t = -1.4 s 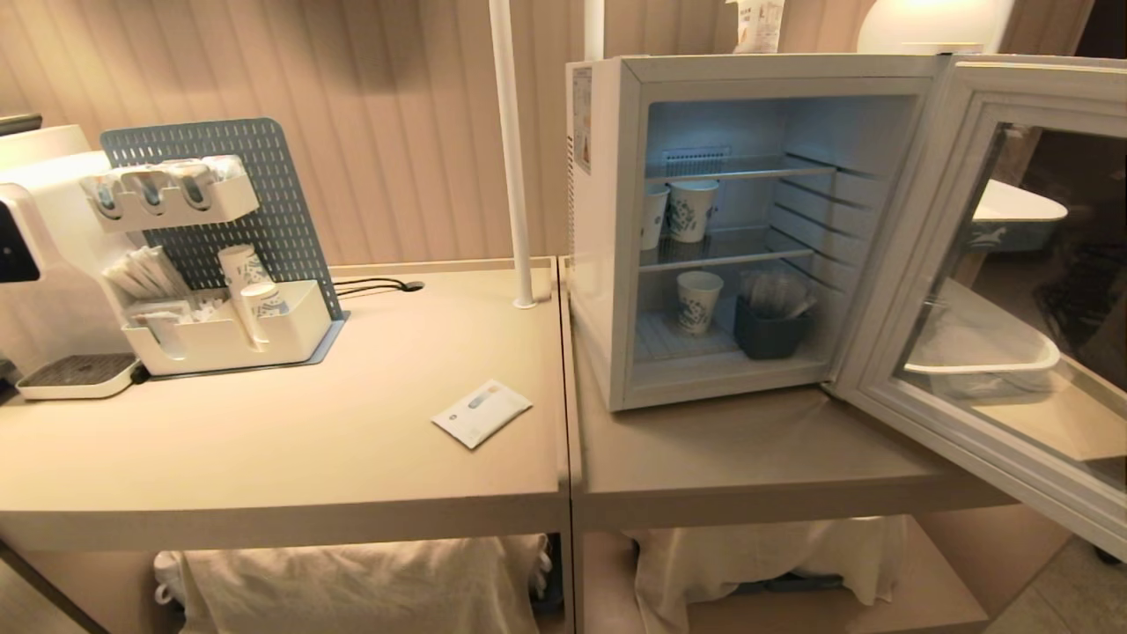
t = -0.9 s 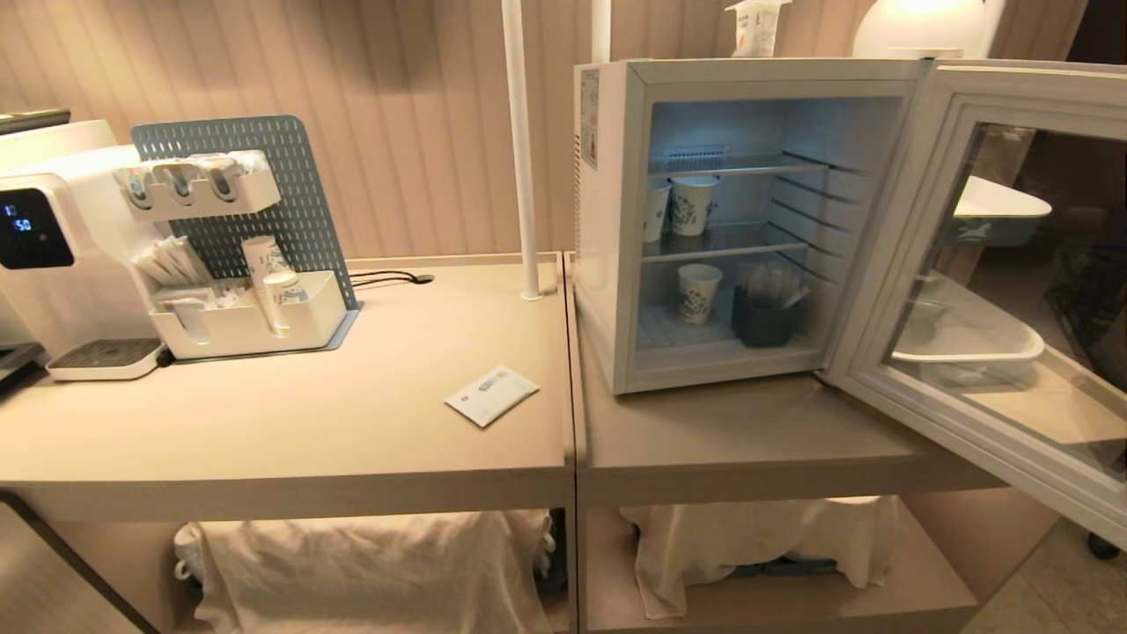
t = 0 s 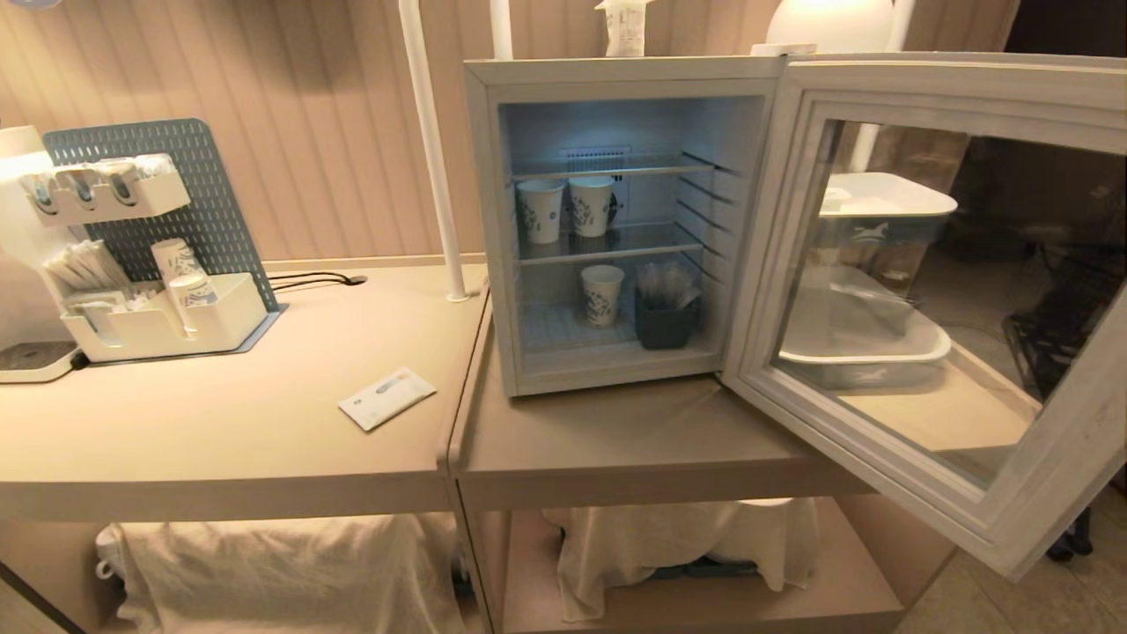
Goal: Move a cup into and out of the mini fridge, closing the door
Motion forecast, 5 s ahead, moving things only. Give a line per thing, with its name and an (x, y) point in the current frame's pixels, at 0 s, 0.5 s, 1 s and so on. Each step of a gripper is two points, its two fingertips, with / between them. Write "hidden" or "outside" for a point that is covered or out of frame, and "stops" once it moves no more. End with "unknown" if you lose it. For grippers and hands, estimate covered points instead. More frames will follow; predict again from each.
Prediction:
mini fridge door with glass window: (935, 291) (891, 291) (856, 291) (856, 291) (850, 292) (808, 306) (636, 293) (500, 259) (497, 234) stops
robot's right gripper: outside outside outside outside (1000, 312)/(1001, 314) (865, 338)/(865, 338) (676, 268)/(677, 269) (552, 250)/(554, 250) (522, 277)/(525, 276) (645, 208)/(648, 207) outside

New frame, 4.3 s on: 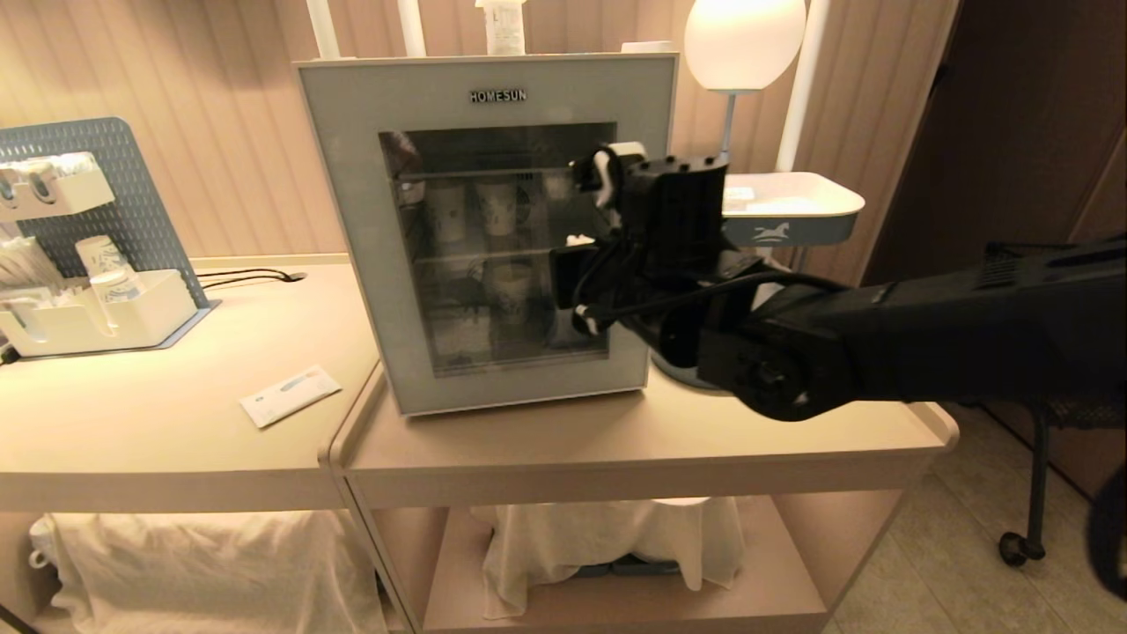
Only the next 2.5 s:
robot's right gripper: (574, 247)/(577, 246) (1013, 101)/(1018, 101) outside outside outside outside

